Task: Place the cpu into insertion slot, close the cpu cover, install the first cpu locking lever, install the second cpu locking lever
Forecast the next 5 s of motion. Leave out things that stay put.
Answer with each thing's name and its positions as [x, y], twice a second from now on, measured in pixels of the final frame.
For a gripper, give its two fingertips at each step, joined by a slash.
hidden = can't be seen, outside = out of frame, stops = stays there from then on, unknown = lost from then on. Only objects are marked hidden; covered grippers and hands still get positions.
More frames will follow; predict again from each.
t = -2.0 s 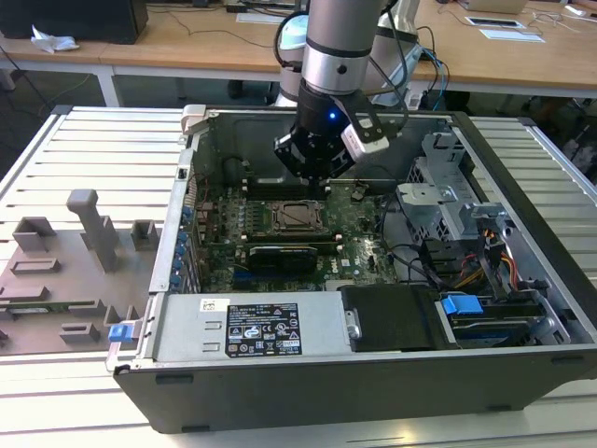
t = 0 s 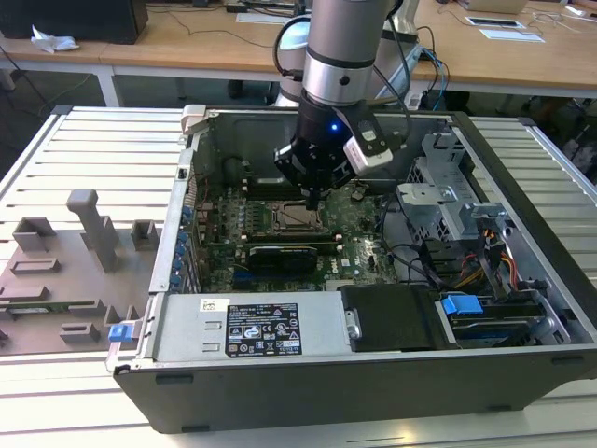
metal cpu locking lever: [298, 219] [298, 219] [298, 219] [298, 219] [298, 220] [298, 221] [297, 223] [297, 225] [296, 228] stops
gripper: [312, 209]/[312, 209] [312, 212]/[312, 212] [312, 220]/[311, 220] [309, 217]/[309, 217] [308, 218]/[307, 218] [304, 222]/[303, 222] [293, 225]/[293, 225] [276, 231]/[276, 231] [272, 233]/[271, 233] stops

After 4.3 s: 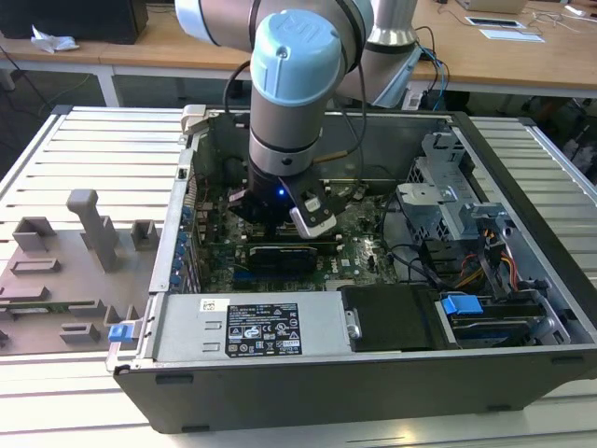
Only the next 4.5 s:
gripper: [271, 233]/[270, 233] [270, 233]/[270, 233] [270, 232]/[270, 232] [270, 233]/[270, 233] [270, 231]/[270, 231] [273, 228]/[273, 228] [294, 220]/[294, 220] [299, 221]/[299, 221] [301, 224]/[301, 224] [302, 211]/[302, 211]

